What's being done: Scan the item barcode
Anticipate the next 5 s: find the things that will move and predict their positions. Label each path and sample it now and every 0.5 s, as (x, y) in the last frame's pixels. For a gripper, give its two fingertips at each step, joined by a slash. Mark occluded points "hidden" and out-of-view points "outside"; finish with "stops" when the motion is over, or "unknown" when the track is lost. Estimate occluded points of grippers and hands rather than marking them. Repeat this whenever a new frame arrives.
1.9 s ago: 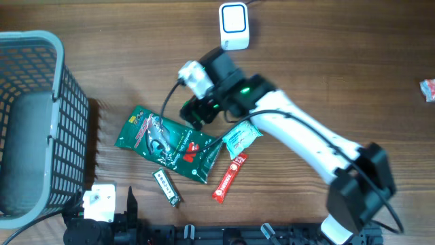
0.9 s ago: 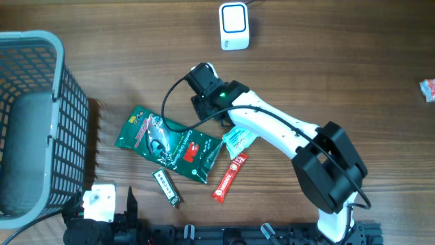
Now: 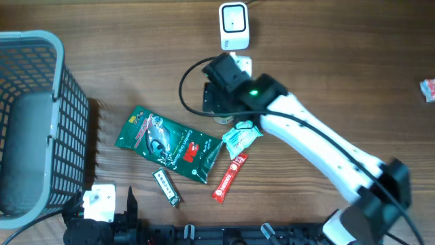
small jar with green lid: (224, 111) (224, 111) (224, 111) (223, 111) (217, 109) (198, 118) (195, 125) hidden hidden hidden hidden
robot's right gripper: (210, 97)/(245, 99) (214, 99)/(246, 98) (208, 110)/(239, 107) (216, 115)/(235, 113) (212, 106)/(234, 107) (182, 119)/(203, 124) (172, 135)/(196, 133) (211, 31)/(235, 31) outside/(237, 1) (234, 12)/(255, 14) (376, 37)/(399, 46)

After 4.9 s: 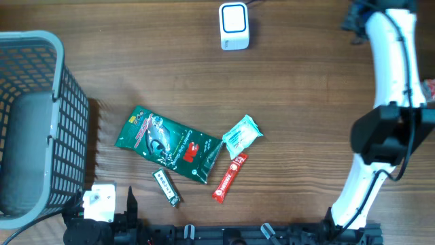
light teal packet: (242, 136) (242, 136) (242, 136) (242, 136) (242, 136) (241, 136) (233, 124) (222, 128) (218, 145) (226, 137) (217, 142)
green 3M gloves pouch: (169, 144) (169, 144) (169, 144) (169, 144) (169, 144) (169, 144) (165, 142) (160, 141) stops
robot's right gripper: (359, 25)/(383, 34) (418, 80)/outside (433, 54)/outside (322, 47)/(351, 70) (299, 103)/(337, 119) (244, 132)/(263, 146) (242, 134)/(243, 134) (224, 122)/(224, 121) (225, 149)/(225, 148) (239, 124)/(240, 124) (227, 145)/(227, 146)

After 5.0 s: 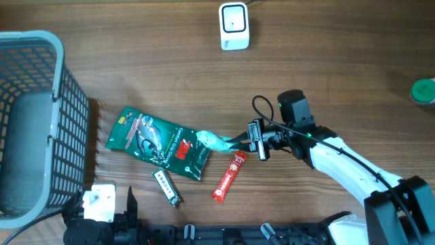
light teal packet: (217, 142) (235, 141) (254, 142) (258, 125) (238, 82) (217, 38) (251, 32) (320, 51) (389, 71) stops
robot's right gripper: (227, 145)/(227, 146) (243, 145)/(243, 146) (271, 139)/(271, 140) (270, 140)/(270, 140) (239, 71)/(239, 71) (215, 24)/(215, 25) (221, 27)/(221, 28) (370, 35)/(370, 39) (396, 26)/(405, 57) (297, 65)/(325, 86) (234, 157)/(254, 171)

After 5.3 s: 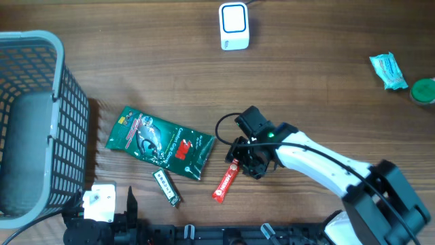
red stick sachet: (230, 177) (215, 163) (200, 148) (186, 135) (189, 137) (191, 131) (199, 79) (211, 28) (227, 32) (308, 78) (387, 124)
robot's right gripper: (227, 161)/(243, 171) (226, 177)/(234, 181) (211, 161)/(212, 161) (187, 138)/(187, 137) (198, 154)/(198, 154) (188, 139)/(187, 138) (195, 84)/(195, 84) (212, 9)/(212, 9) (218, 34)/(218, 34) (317, 79)/(318, 79) (388, 110)/(395, 131)

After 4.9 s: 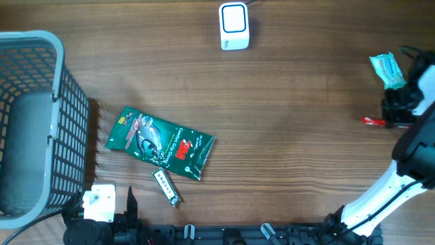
green 3M gloves pouch: (160, 142) (160, 142) (160, 142) (160, 143) (167, 143) (203, 135) (206, 134) (202, 136) (187, 120) (169, 98) (163, 90)
robot's right gripper: (386, 116)/(389, 127) (294, 66)/(322, 81) (154, 128)/(176, 109) (160, 140)/(173, 126) (179, 132)/(180, 132) (216, 121)/(237, 124) (185, 131)/(216, 127) (204, 136)/(204, 136) (179, 126)/(179, 126) (168, 110)/(167, 109) (163, 104)/(162, 103)

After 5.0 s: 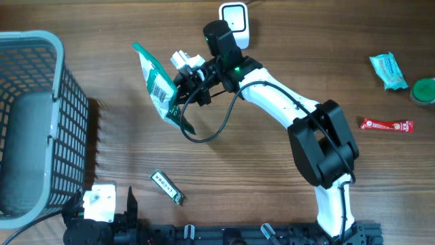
light teal packet: (389, 71) (389, 71) (389, 71) (389, 71) (389, 71) (389, 71) (389, 71) (389, 72) (404, 80) (433, 94) (433, 95)
green 3M gloves pouch: (163, 90) (170, 92) (187, 85) (217, 75) (242, 63) (244, 47) (263, 50) (313, 61) (367, 69) (390, 76) (390, 76)
robot's right gripper: (163, 104)/(162, 103) (172, 103)/(172, 103) (184, 97)/(183, 96) (221, 82)/(222, 82) (237, 52)/(238, 52) (246, 52)/(246, 52) (250, 57)/(250, 57) (321, 51)/(322, 51) (366, 70)/(384, 78) (355, 32)/(375, 51) (194, 110)/(225, 102)

